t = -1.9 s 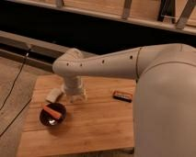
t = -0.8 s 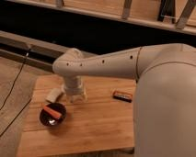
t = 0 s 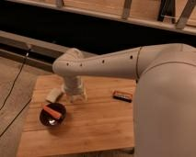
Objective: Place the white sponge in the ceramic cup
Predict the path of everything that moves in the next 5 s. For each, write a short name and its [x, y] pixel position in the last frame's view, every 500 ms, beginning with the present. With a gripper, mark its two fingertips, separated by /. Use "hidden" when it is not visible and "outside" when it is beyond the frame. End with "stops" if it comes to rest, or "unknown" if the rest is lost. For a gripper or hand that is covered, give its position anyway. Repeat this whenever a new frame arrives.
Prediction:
robot's right gripper: [69, 103]/[88, 101] [69, 103]/[88, 101] [69, 103]/[88, 101] [69, 103]/[88, 101] [64, 102]/[83, 99] [53, 101]/[71, 96] [43, 100]/[61, 95] [42, 96]/[59, 92] [41, 96]/[58, 93] [44, 97]/[60, 93] [45, 96]/[60, 94]

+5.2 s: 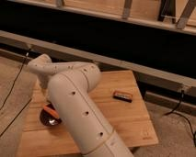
robot's right gripper: [45, 96]/[60, 94] [46, 93]/[61, 93] [49, 92]/[64, 92] [52, 92]/[66, 92] [53, 92]/[67, 92] [53, 92]/[67, 92] [53, 92]/[67, 92] [53, 92]/[67, 92] [53, 92]/[67, 92] [52, 92]/[66, 92] [50, 92]/[64, 92]

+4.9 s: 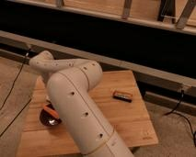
white sponge: [54, 95] [54, 95] hidden hidden hidden hidden hidden [59, 81] [62, 78] hidden hidden
robot's right gripper: [50, 92]/[64, 92] [50, 93]/[64, 94] [49, 94]/[61, 95] [55, 92]/[57, 92] [56, 89]/[57, 89] [54, 84]/[56, 84] [56, 80]/[57, 80] [59, 79]/[61, 79] [63, 78]/[65, 78] [66, 80]/[68, 80] [68, 83]/[69, 83]

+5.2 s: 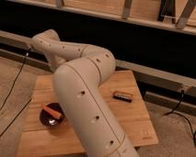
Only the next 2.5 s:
robot's right gripper: [69, 85]/[70, 84] [69, 86]/[70, 85] [69, 86]/[70, 85] [68, 86]/[70, 86] [73, 87]/[74, 86] [72, 87]/[73, 86]

